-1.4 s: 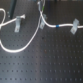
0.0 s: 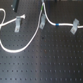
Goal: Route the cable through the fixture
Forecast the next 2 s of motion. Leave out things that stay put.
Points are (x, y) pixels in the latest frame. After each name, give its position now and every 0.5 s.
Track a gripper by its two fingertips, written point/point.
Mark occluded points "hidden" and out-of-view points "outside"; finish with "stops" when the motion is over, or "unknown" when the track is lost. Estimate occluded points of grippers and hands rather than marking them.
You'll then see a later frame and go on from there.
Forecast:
white cable: (38, 26) (38, 26) (38, 28) (38, 27) (38, 26)
robot gripper: (43, 3)/(44, 2) (41, 4)/(43, 4) (41, 15)/(43, 15) (39, 15)/(41, 14) (38, 14)/(40, 14)

